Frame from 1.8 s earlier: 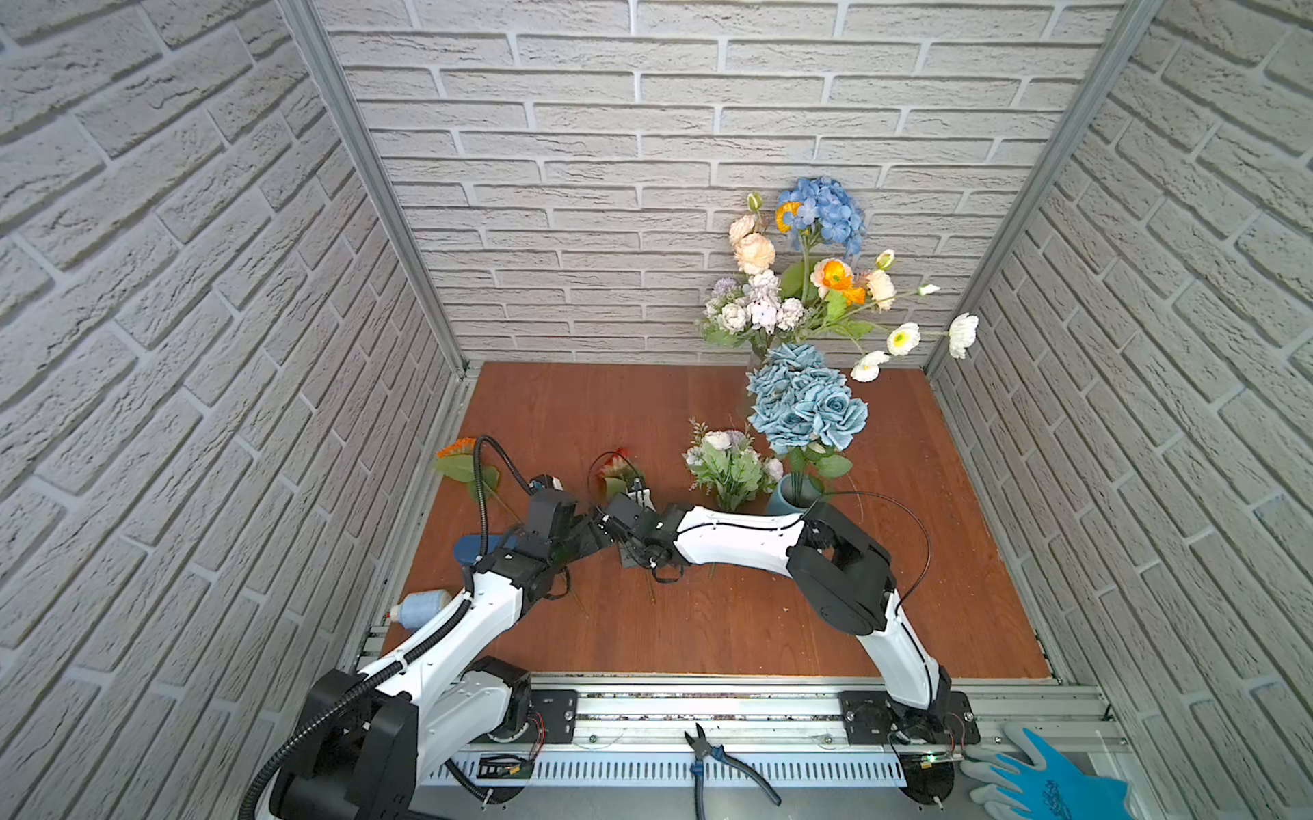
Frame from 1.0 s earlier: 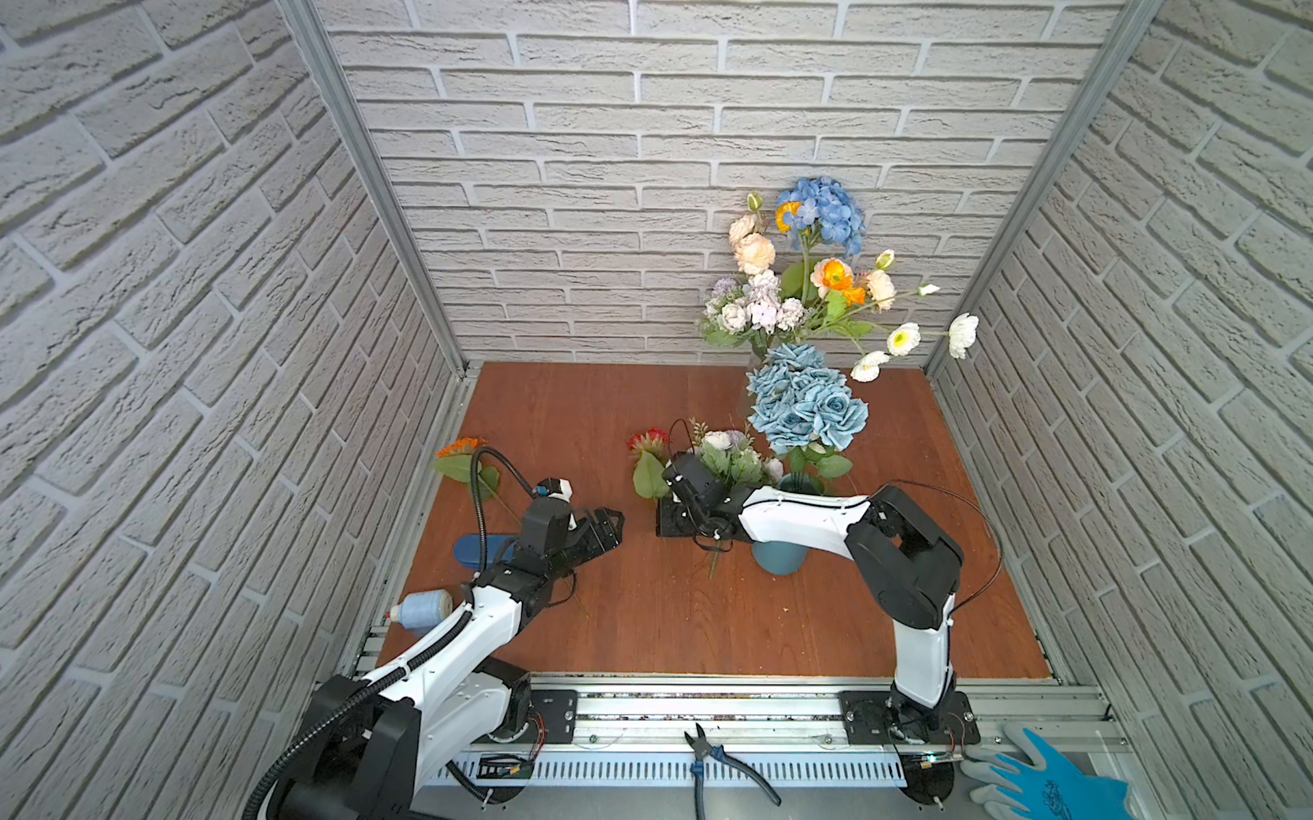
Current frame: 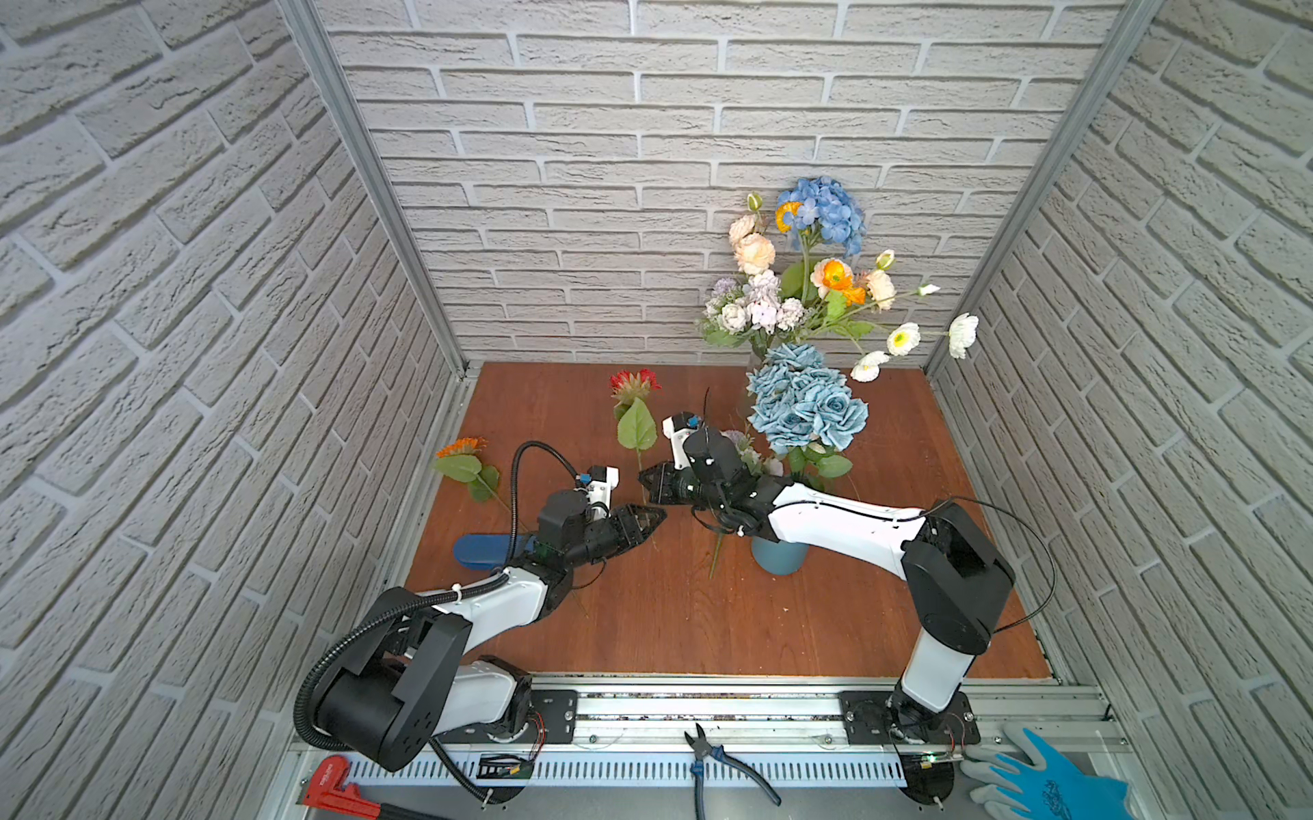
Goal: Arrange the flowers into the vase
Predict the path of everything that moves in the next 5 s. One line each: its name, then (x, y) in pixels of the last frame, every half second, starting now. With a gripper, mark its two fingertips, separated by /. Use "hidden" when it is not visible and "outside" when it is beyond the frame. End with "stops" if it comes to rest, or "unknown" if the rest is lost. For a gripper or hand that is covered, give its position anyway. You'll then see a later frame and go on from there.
red flower: (640, 433) (646, 430) (655, 430) (652, 416) (700, 371) (794, 356) (784, 406) (782, 411) (785, 436) (757, 470) (755, 471)
robot's left gripper: (660, 521)/(666, 516) (664, 516)/(664, 516) (665, 516)/(665, 516) (638, 526)/(668, 514) (607, 515)/(642, 499) (627, 489)/(660, 471) (646, 484)/(676, 466) (643, 477)/(674, 459) (644, 478)/(675, 461) (648, 482)/(680, 464) (669, 499)/(707, 493)
robot's right gripper: (637, 476)/(638, 476) (639, 475)/(643, 475) (635, 481)/(641, 482) (638, 473)/(639, 472) (657, 434)/(658, 433) (759, 428)/(761, 427) (779, 472)/(780, 471) (776, 451)/(777, 450) (779, 484)/(781, 482) (782, 488)/(798, 479) (806, 485)/(829, 472)

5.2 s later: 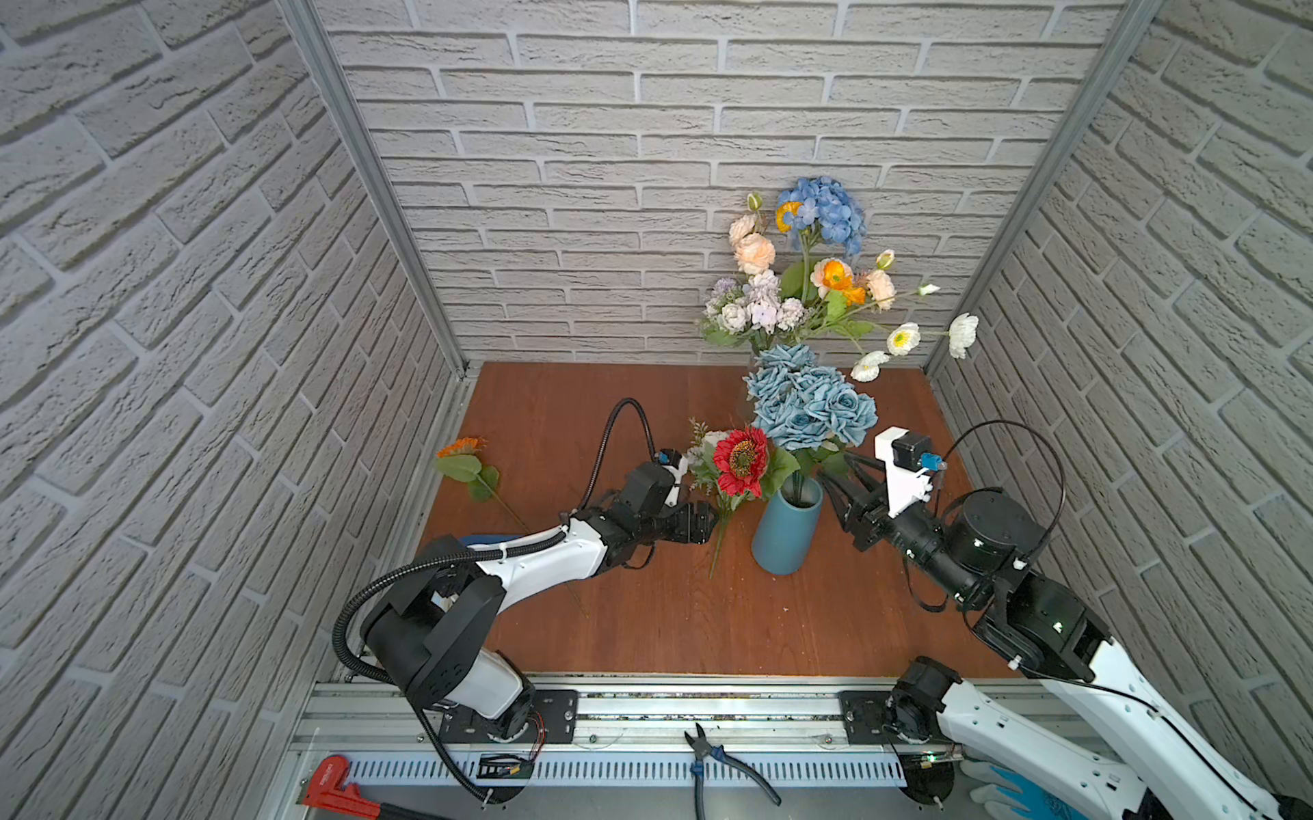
white and lilac bouquet: (728, 476) (728, 476) (728, 476) (728, 474) (714, 461) (668, 418) (655, 331) (694, 291) (738, 291) (753, 293) (767, 291)
robot's left gripper: (681, 514)/(719, 515) (703, 531)/(735, 535) (708, 548)/(729, 552) (713, 549)/(721, 551) (705, 543)/(707, 543) (669, 491)/(671, 491) (663, 418)/(665, 418) (705, 410)/(706, 412) (726, 420)/(727, 422) (732, 426)/(734, 428) (715, 406)/(750, 447)
robot's right gripper: (816, 468)/(839, 454) (833, 435)/(861, 426) (841, 437)/(872, 429) (835, 436)/(866, 428) (837, 436)/(868, 428) (825, 435)/(857, 426) (770, 436)/(805, 404) (724, 421)/(748, 388) (713, 408)/(731, 387) (718, 399)/(728, 387) (722, 393)/(724, 391)

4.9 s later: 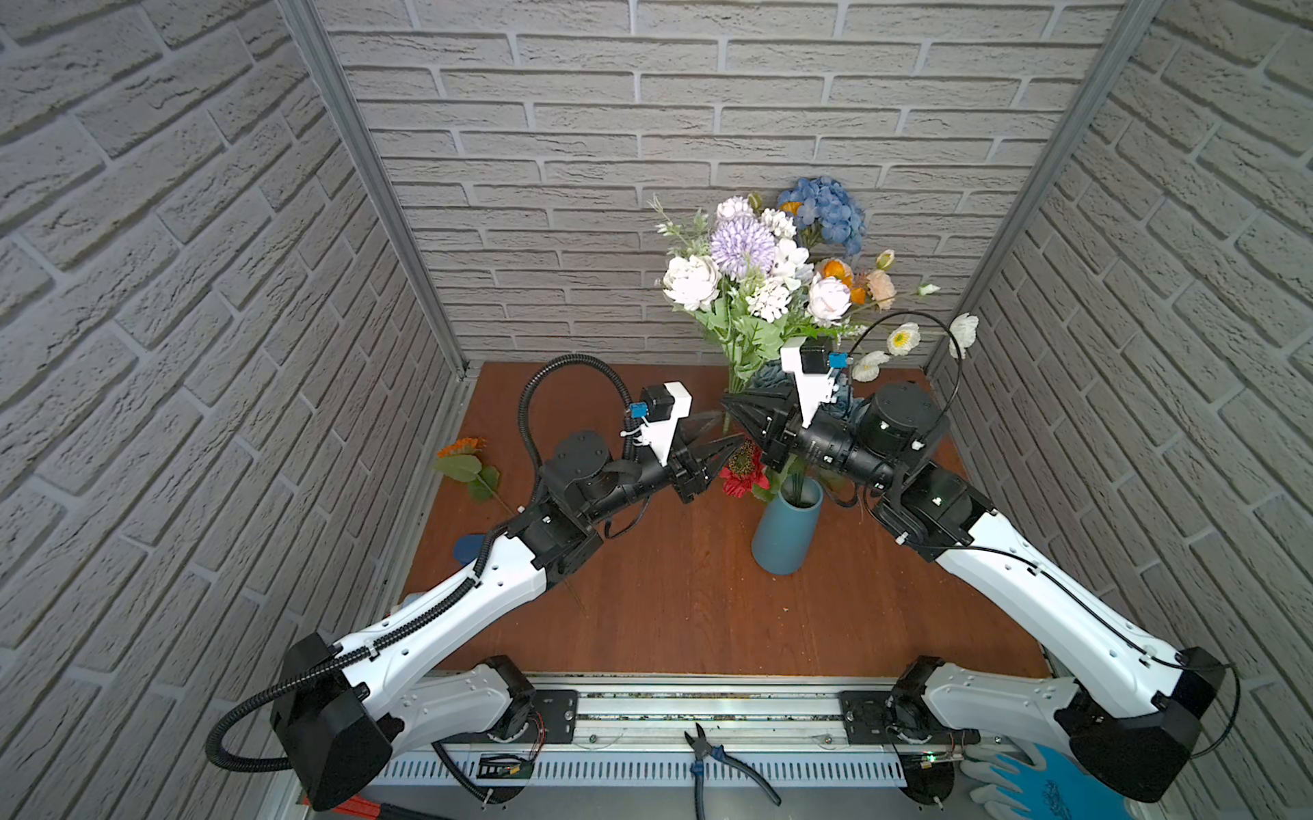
white and lilac bouquet: (755, 293) (816, 282) (886, 324) (828, 405) (796, 404) (794, 423) (808, 439) (804, 443) (808, 430) (817, 453) (819, 468)
dusty blue rose bunch: (808, 410) (808, 410) (808, 410) (808, 410) (810, 410) (817, 410) (835, 410) stops
robot's left gripper: (726, 417)/(744, 439) (662, 410)/(705, 431) (657, 423)/(696, 428) (665, 430)/(702, 430) stops
robot's right gripper: (720, 395)/(722, 393) (759, 387)/(761, 385) (822, 424)/(824, 421) (804, 484)/(807, 482) (784, 470)/(786, 468) (788, 481)/(791, 478) (791, 501)/(799, 495) (784, 491)/(800, 479) (794, 474)/(796, 472) (798, 492)/(800, 491) (802, 502)/(820, 491)

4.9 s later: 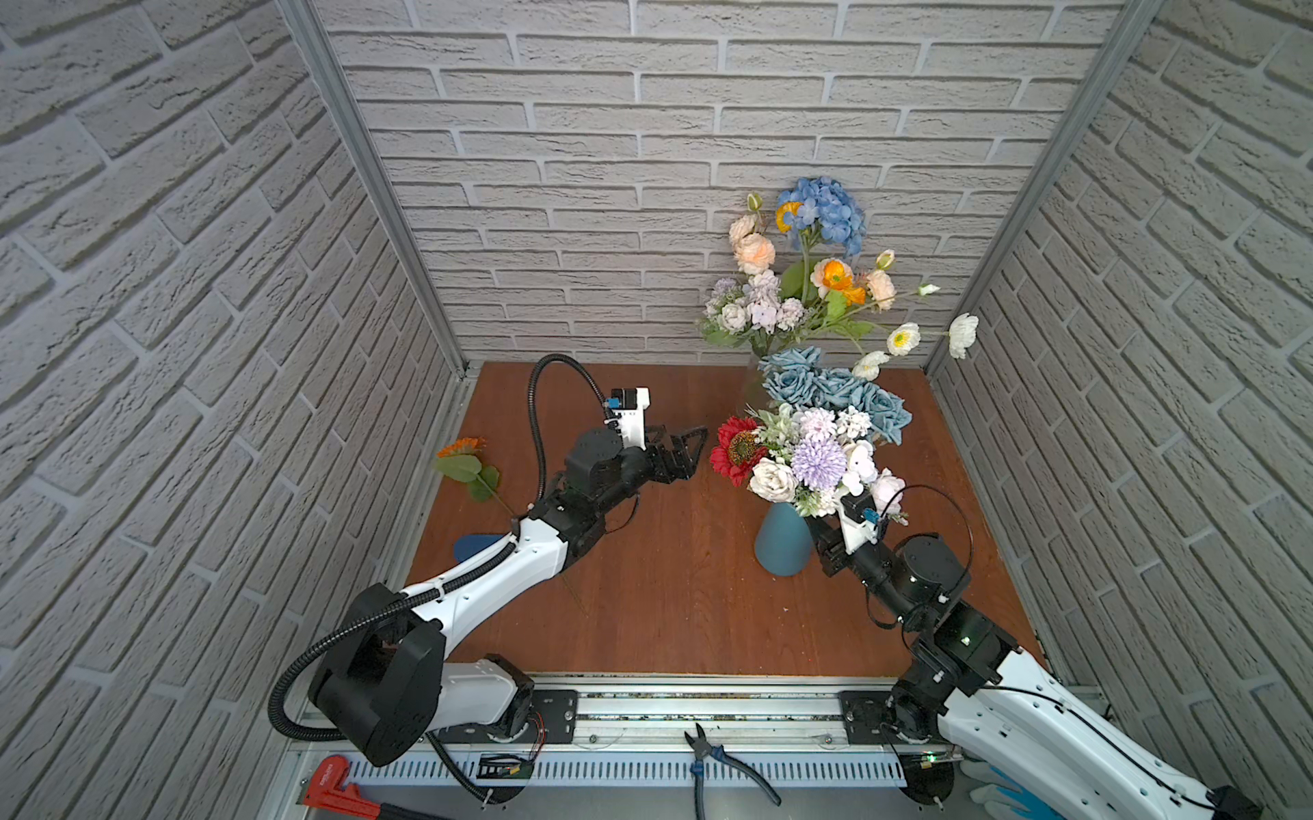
white and lilac bouquet: (819, 463) (819, 496) (811, 500) stops
orange sunflower: (478, 478) (478, 478) (478, 478) (478, 478) (478, 478) (478, 478) (478, 478) (478, 478) (480, 478) (546, 449) (597, 445)
robot's left gripper: (671, 431)/(707, 431) (672, 432)/(708, 432) (675, 433)/(711, 434) (644, 430)/(685, 426) (577, 450)/(623, 435) (554, 502)/(597, 486) (549, 562)/(574, 549) (559, 580)/(576, 570) (572, 565)/(580, 560) (601, 538)/(601, 538) (616, 548)/(616, 548)
robot's right gripper: (798, 502)/(815, 491) (817, 524)/(834, 513) (805, 521)/(820, 513) (820, 517)/(838, 511) (880, 501)/(905, 494) (828, 409)/(857, 398) (761, 378)/(787, 364) (763, 375)/(789, 360) (773, 373)/(800, 358) stops

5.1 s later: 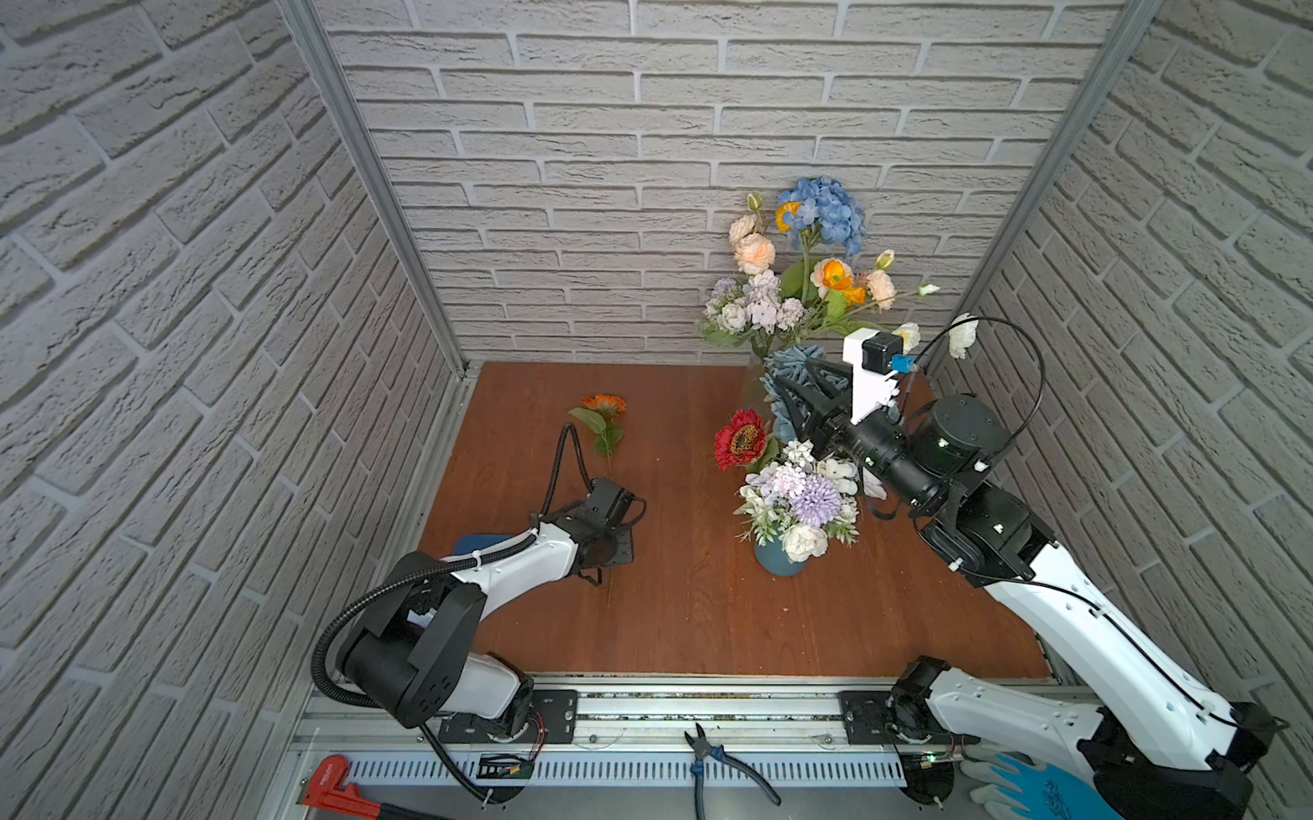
orange sunflower: (603, 445) (604, 438) (588, 443) (583, 445) (583, 445) (583, 445) (580, 446) (574, 448) (562, 412) (556, 363) (568, 353)
robot's left gripper: (617, 549)/(617, 549) (611, 524)/(611, 524) (604, 539)/(604, 539) (594, 539)/(594, 539) (544, 510)/(555, 500) (529, 497)/(562, 466) (523, 493)/(557, 462) (521, 492)/(555, 461) (533, 473)/(561, 445) (553, 412)/(567, 395) (589, 378)/(594, 367)
robot's right gripper: (774, 376)/(801, 361) (687, 416)/(702, 407) (602, 462)/(617, 454) (596, 483)/(614, 473) (587, 514)/(603, 502) (589, 501)/(605, 492) (590, 489)/(603, 483) (598, 485)/(599, 485) (591, 452)/(592, 452) (595, 412)/(596, 411) (611, 411)/(612, 411)

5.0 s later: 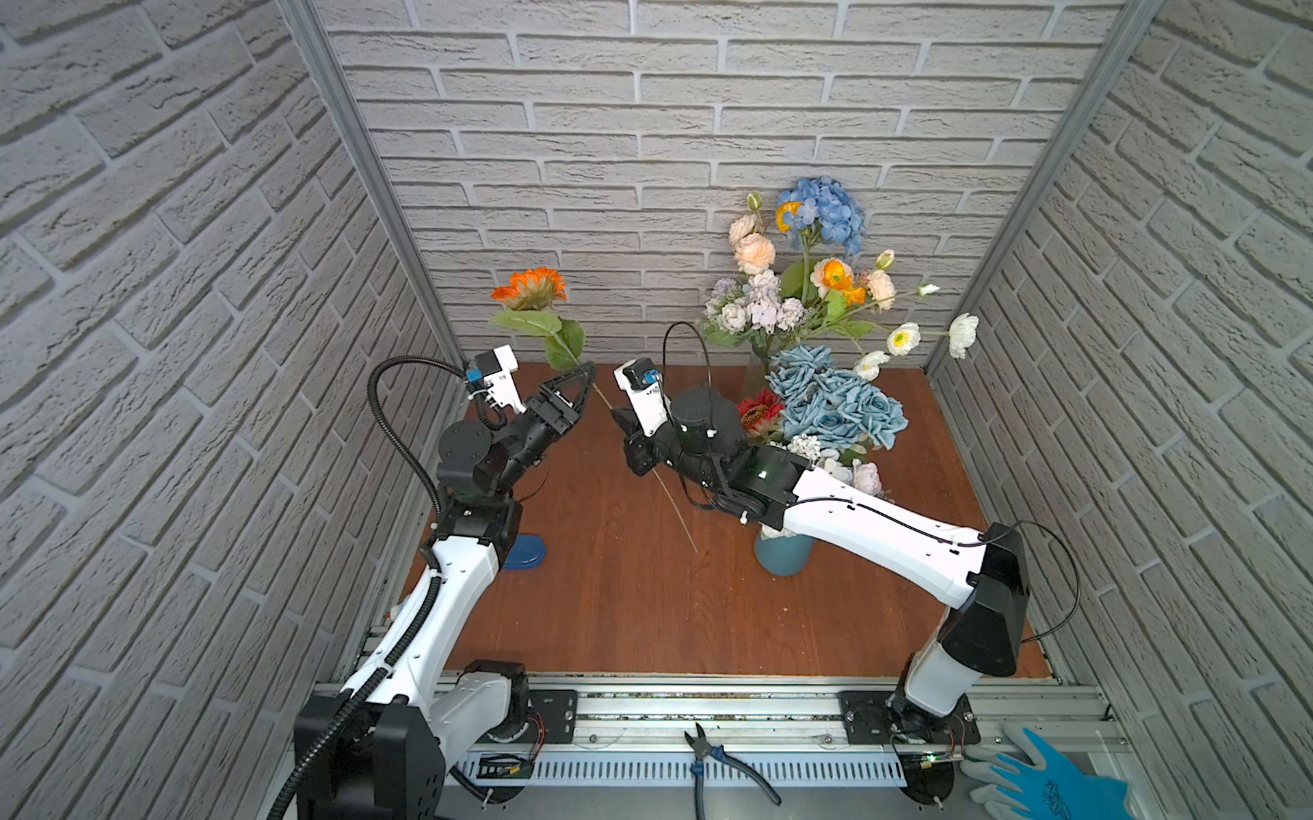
orange sunflower: (568, 353) (570, 342) (574, 345) (606, 357) (674, 390) (743, 371) (766, 362) (759, 357) (750, 357) (766, 359) (810, 362)
robot's left gripper: (589, 378)/(594, 367) (608, 379)/(611, 374) (609, 381)/(610, 381) (648, 396)/(648, 396) (702, 435)/(703, 436) (783, 435)/(784, 436) (795, 432)/(796, 433) (772, 420)/(773, 421) (761, 420)/(762, 421) (784, 428)/(784, 429) (835, 437)/(835, 438)
robot's right gripper: (611, 411)/(612, 411) (614, 406)/(615, 405) (613, 416)/(631, 402) (708, 420)/(747, 394) (810, 425)/(869, 410) (833, 431)/(894, 426) (904, 451)/(965, 464) (859, 475)/(902, 485) (826, 482)/(855, 486) (811, 499)/(837, 501) (819, 500)/(847, 503)

